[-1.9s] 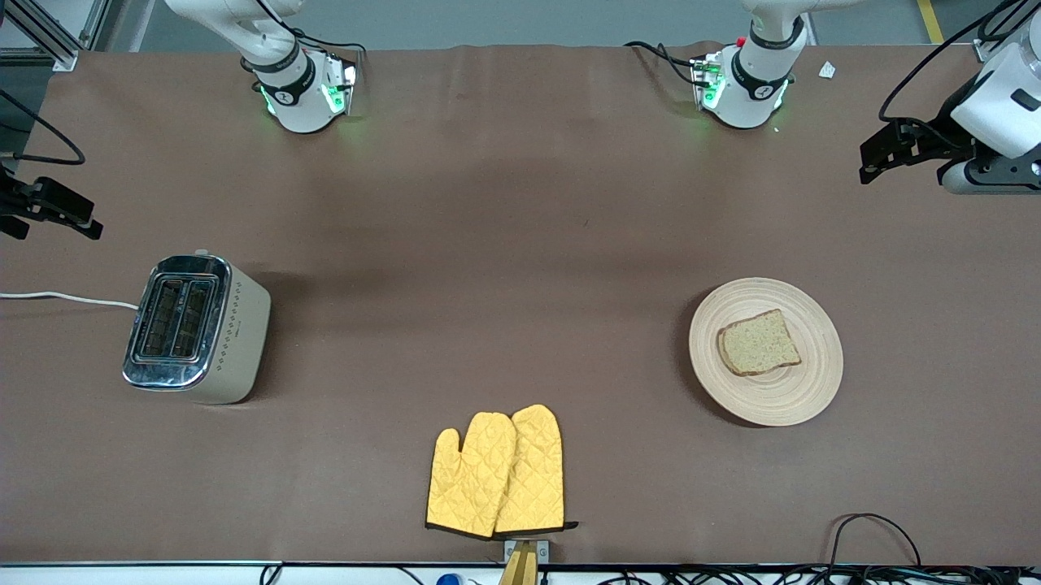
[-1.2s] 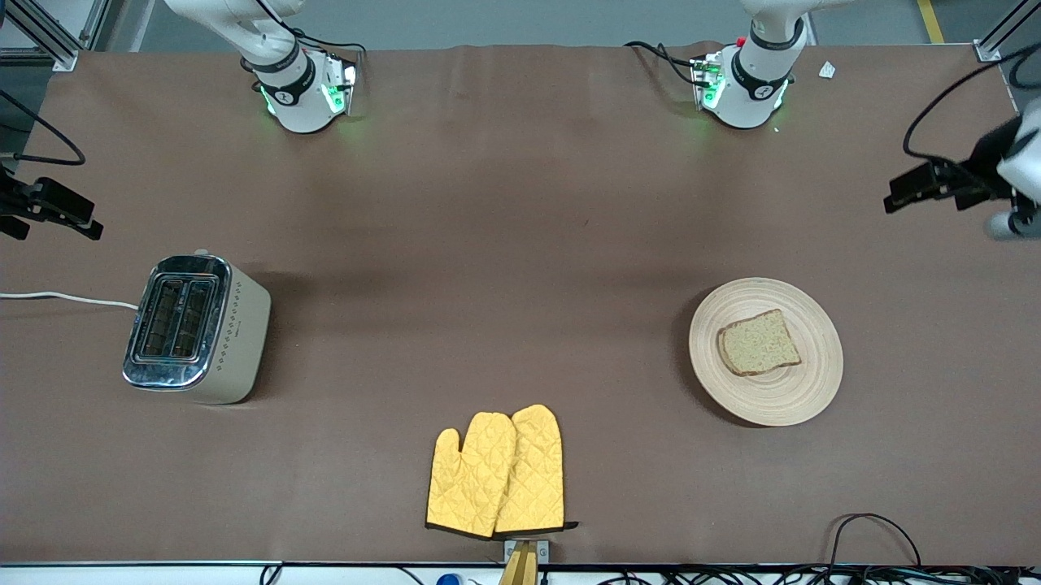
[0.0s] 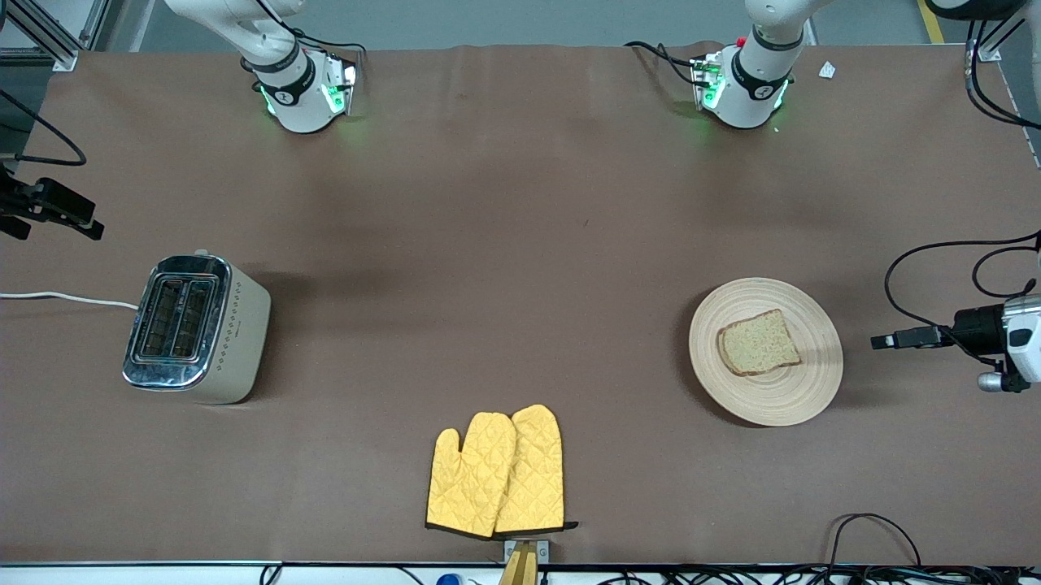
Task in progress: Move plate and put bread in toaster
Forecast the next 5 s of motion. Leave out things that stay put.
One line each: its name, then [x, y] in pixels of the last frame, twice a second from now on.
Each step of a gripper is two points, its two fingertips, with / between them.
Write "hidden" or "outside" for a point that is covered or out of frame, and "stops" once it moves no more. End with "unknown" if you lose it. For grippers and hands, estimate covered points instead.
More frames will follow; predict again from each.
round wooden plate: [766, 351] [766, 351] [760, 351] [729, 351] [626, 339] [522, 326] [498, 320] stops
slice of bread: [758, 343] [758, 343] [753, 343] [721, 346] [620, 334] [517, 321] [495, 316] stops
robot's left gripper: [875, 344]/[895, 343] [839, 356]/[850, 358] [820, 361]/[824, 362] [800, 361]/[801, 362] [698, 357]/[699, 359] [581, 343]/[582, 345] [552, 335]/[558, 339] [595, 364]/[618, 369] [705, 349]/[751, 352] [797, 276]/[858, 277] [860, 230]/[929, 225]
robot's right gripper: [30, 233]/[98, 234] [30, 233]/[98, 234] [30, 233]/[99, 234] [30, 233]/[98, 234] [30, 233]/[98, 233] [30, 233]/[99, 233] [28, 232]/[96, 233] [62, 237]/[130, 232] [198, 271]/[258, 263] [334, 307]/[386, 305] [415, 313]/[452, 314]

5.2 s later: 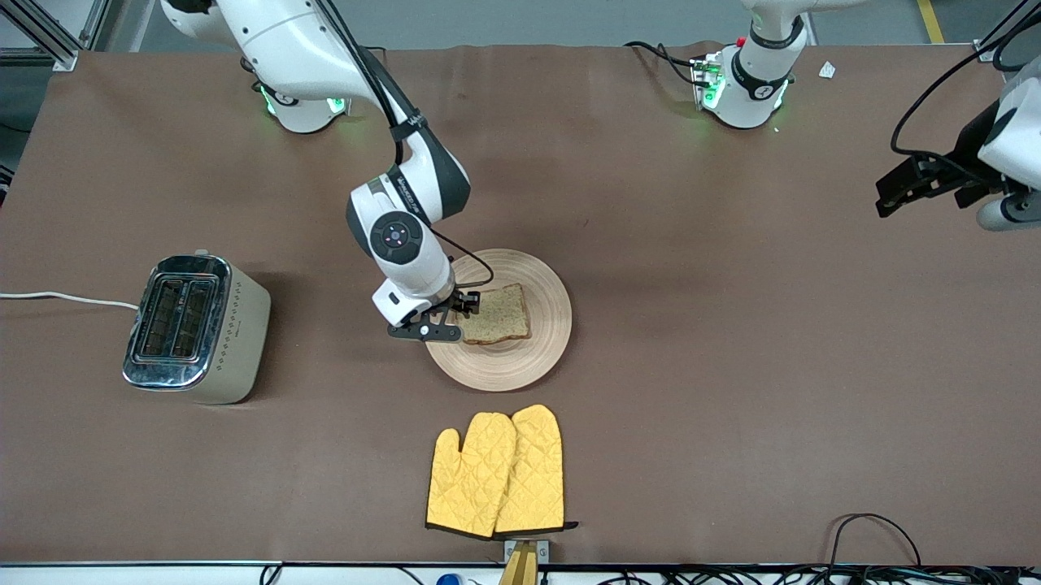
slice of bread: [493, 315] [493, 315] [493, 315] [490, 316] [456, 317] [366, 318] [255, 311] [195, 315] hidden hidden [182, 327]
robot's left gripper: [882, 211]/[953, 203] [866, 191]/[937, 183] [866, 191]/[934, 184] [855, 195]/[922, 189] stops
robot's right gripper: [434, 312]/[466, 314] [438, 319]/[465, 320] [445, 319]/[465, 321] [458, 320]/[459, 320] [425, 313]/[427, 313] [339, 307]/[341, 307] [212, 301]/[214, 301] [135, 300]/[138, 300] [108, 308]/[111, 308] [117, 314]/[119, 315] [149, 317]/[154, 318]

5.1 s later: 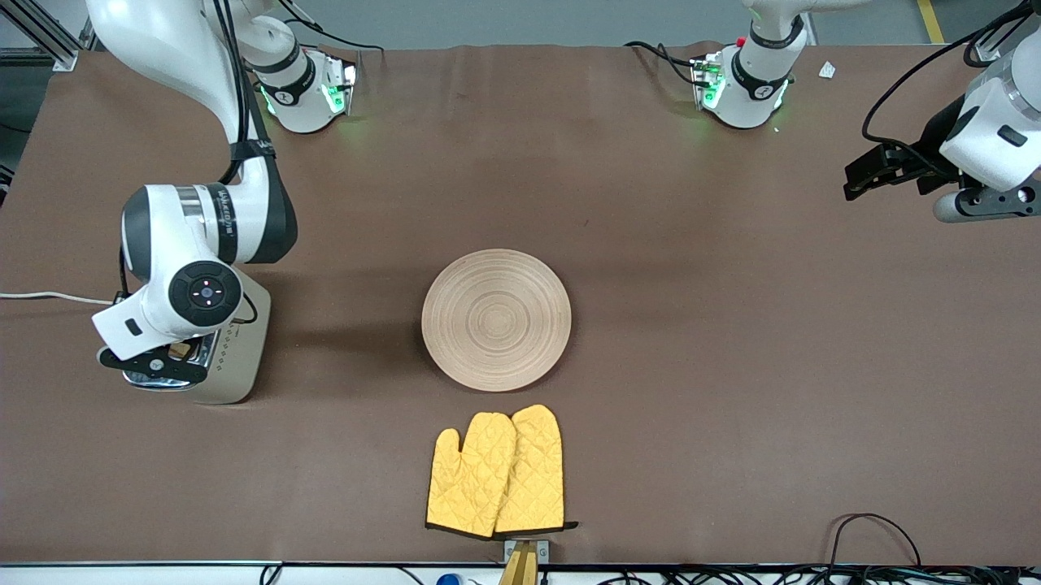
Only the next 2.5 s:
robot's right gripper: [151, 315]/[162, 318] [137, 301]/[194, 315] [58, 278]/[119, 284] [32, 243]/[95, 245] outside/[57, 235] [6, 228]/[73, 230]

